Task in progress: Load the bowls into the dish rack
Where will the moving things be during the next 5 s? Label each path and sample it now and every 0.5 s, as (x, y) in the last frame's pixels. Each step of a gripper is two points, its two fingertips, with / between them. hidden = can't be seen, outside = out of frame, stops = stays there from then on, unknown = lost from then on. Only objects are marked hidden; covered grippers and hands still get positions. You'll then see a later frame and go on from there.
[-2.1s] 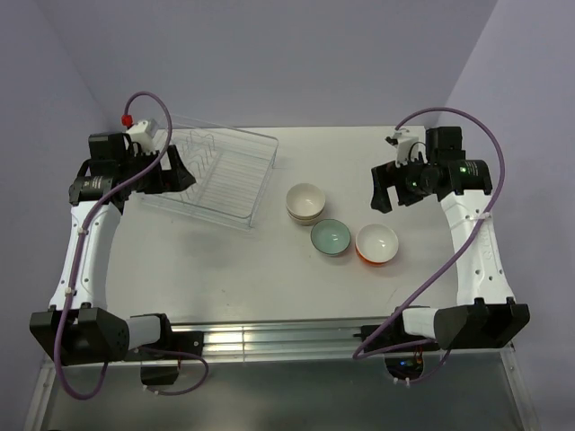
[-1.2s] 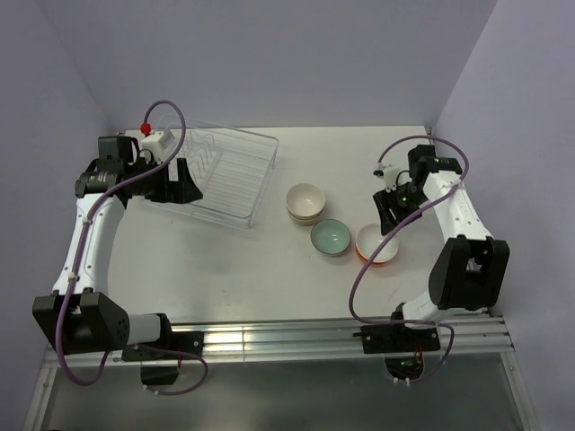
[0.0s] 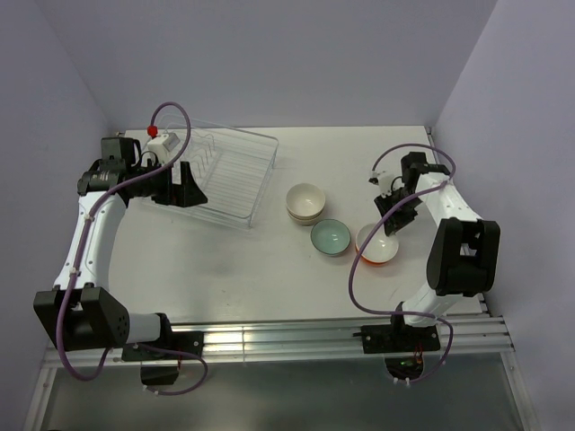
orange bowl with white interior: (376, 244) (378, 238) (354, 193) (301, 179) (279, 179) (277, 177) (277, 178) (264, 172) (226, 150) (173, 123) (164, 133)
robot's left gripper: (184, 195)/(207, 199) (184, 196)/(207, 199) (190, 176)/(210, 176) (234, 158)/(250, 159) (254, 180)/(269, 177) (258, 182)/(270, 177) (260, 183)/(268, 178) (252, 184)/(261, 178) (206, 150)/(221, 148) (158, 123)/(178, 128) (152, 129)/(171, 138)
robot's right gripper: (387, 235)/(392, 232) (393, 229)/(394, 229) (368, 187)/(369, 187) (312, 174)/(313, 174) (292, 172)/(293, 171) (288, 171)/(289, 170) (288, 172)/(289, 171) (279, 176)/(291, 170) (283, 171)/(302, 163) (295, 171)/(315, 164) (297, 174)/(316, 167)

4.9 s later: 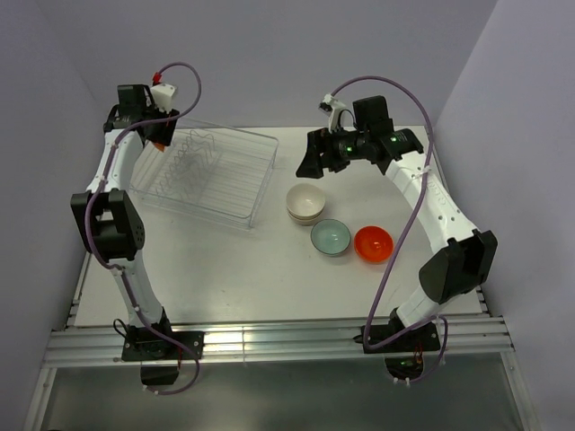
orange bowl with white interior: (164, 132) (168, 137) (174, 142) (175, 143) (179, 145) (181, 149) stops
solid red-orange bowl: (373, 245) (373, 245) (373, 245) (373, 245) (373, 245) (373, 245) (373, 245) (373, 245) (373, 245) (374, 235) (365, 179)
robot's left gripper: (151, 129)/(171, 137) (154, 133)/(172, 143) (162, 136)/(179, 147) (161, 138)/(177, 149) (165, 133)/(186, 148) (172, 131)/(195, 147) (181, 116)/(207, 131) (200, 179)/(219, 191) (201, 186)/(220, 199) (201, 186)/(221, 199) (206, 163)/(225, 171)
robot's right gripper: (297, 173)/(316, 165) (298, 179)/(316, 172) (298, 181)/(316, 174) (298, 183)/(317, 176) (298, 183)/(316, 176) (299, 184)/(317, 176) (349, 190)/(366, 184) (380, 239)/(395, 235) (382, 240)/(392, 238) (388, 243)/(389, 243) (377, 172)/(379, 172)

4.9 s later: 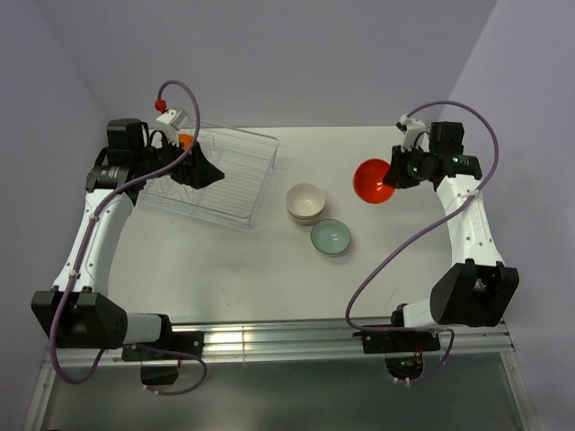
solid red-orange bowl: (374, 181) (313, 174) (292, 187) (289, 190) (289, 190) (287, 190) (271, 186) (221, 161) (166, 157) (149, 164) (148, 168)
robot's left gripper: (203, 164)/(223, 174) (237, 169)/(250, 172) (268, 187)/(279, 185) (276, 192)/(283, 188) (276, 194)/(283, 190) (276, 195)/(282, 191) (263, 194)/(271, 188) (215, 172)/(227, 166) (149, 155)/(171, 158) (136, 160)/(158, 168) (138, 165)/(158, 174)
robot's right gripper: (384, 181)/(386, 181) (318, 173)/(319, 172) (299, 185)/(300, 184) (296, 188)/(297, 187) (296, 187)/(297, 187) (290, 188)/(299, 183) (284, 192)/(303, 181) (287, 190)/(307, 178) (289, 191)/(309, 178) stops

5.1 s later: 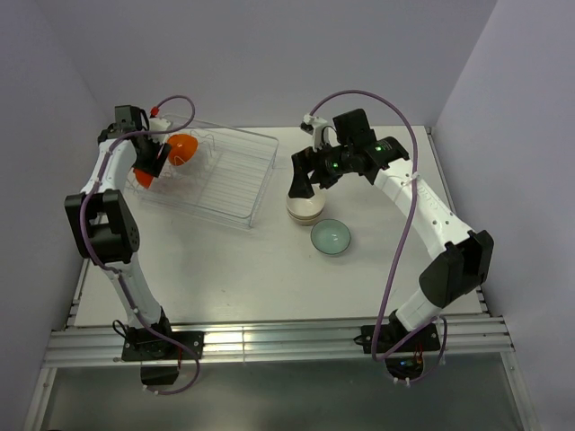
solid red-orange bowl: (148, 169) (150, 170) (152, 171) (159, 170) (164, 176) stops
robot's left gripper: (138, 166)/(157, 175) (139, 167)/(159, 175) (137, 161)/(163, 173) (151, 157)/(177, 169) (167, 137)/(194, 147) (190, 154)/(212, 164) (201, 157)/(226, 168) (202, 161)/(226, 170) (203, 166)/(227, 175) stops
robot's right gripper: (290, 194)/(310, 181) (290, 194)/(311, 181) (291, 195)/(311, 182) (292, 196)/(312, 183) (317, 200)/(334, 193) (331, 210)/(345, 206) (321, 200)/(334, 199) (321, 199)/(330, 197) (320, 196)/(325, 195) stops

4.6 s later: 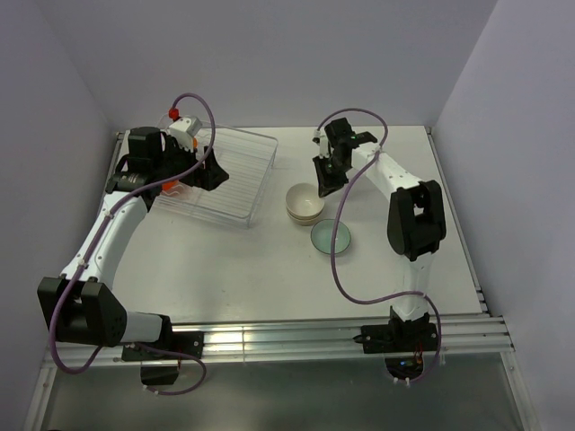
cream bowl: (305, 201) (305, 201) (303, 199) (297, 185) (287, 169) (278, 175) (274, 178) (271, 178) (268, 178) (248, 174) (227, 159)
robot's left gripper: (204, 166)/(228, 175) (204, 166)/(228, 175) (203, 164)/(228, 172) (208, 151)/(231, 157) (248, 173)/(260, 169) (255, 189)/(265, 178) (257, 189)/(264, 177) (259, 188)/(265, 177) (255, 187)/(261, 176) (235, 185)/(243, 172) (215, 165)/(229, 156)
robot's right gripper: (320, 196)/(323, 196) (319, 199)/(323, 198) (320, 197)/(320, 197) (313, 180)/(313, 180) (300, 165)/(300, 165) (289, 172)/(289, 172) (284, 174)/(284, 174) (283, 174)/(283, 174) (278, 174)/(281, 173) (263, 168)/(275, 166) (263, 169)/(281, 166)

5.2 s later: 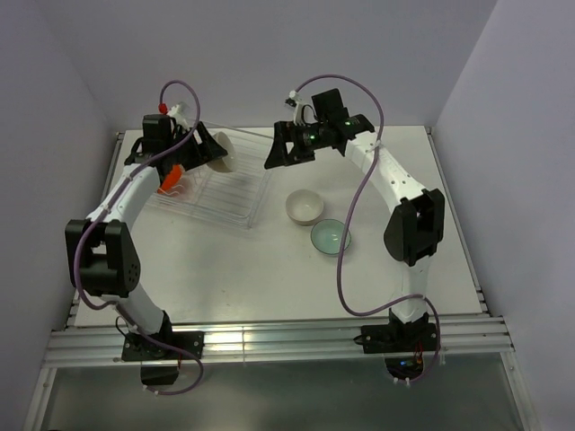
cream bowl: (219, 153) (213, 159) (217, 160) (218, 161) (224, 157) (229, 157) (230, 157) (230, 157) (230, 157) (230, 157) hidden
robot's left gripper: (209, 160)/(226, 152) (204, 163)/(223, 162) (206, 158)/(226, 164) (209, 156)/(229, 166) (212, 152)/(231, 163) (216, 152)/(239, 166) stops
robot's right gripper: (265, 166)/(284, 164) (271, 169)/(290, 167) (274, 171)/(292, 169) (279, 173)/(298, 171) (286, 171)/(305, 169) (291, 169)/(310, 168) (291, 171)/(310, 169) stops

